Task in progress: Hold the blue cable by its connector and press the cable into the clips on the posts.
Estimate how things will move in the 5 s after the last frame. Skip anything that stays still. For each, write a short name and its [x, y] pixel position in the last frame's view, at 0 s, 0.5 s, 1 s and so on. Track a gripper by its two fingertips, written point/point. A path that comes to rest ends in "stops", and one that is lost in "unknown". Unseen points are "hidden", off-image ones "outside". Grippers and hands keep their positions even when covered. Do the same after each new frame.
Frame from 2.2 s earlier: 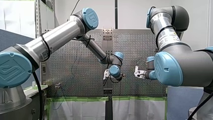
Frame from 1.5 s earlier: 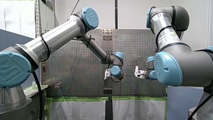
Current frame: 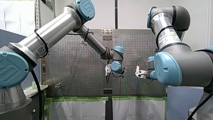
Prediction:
left gripper: [124, 69]/[122, 70] [121, 63]/[119, 64] [118, 58]/[116, 59] [115, 54]/[113, 55] [111, 51]/[109, 52] [106, 51]/[104, 51] [100, 54]/[98, 54] [96, 55]/[94, 56] [94, 56]/[92, 57] stops
right gripper: [146, 72]/[146, 74] [146, 72]/[146, 74] [146, 72]/[146, 74] [146, 72]/[146, 74] [146, 72]/[146, 74] [147, 72]/[147, 74] [148, 69]/[148, 71] [148, 64]/[148, 66] [148, 60]/[148, 62] stops

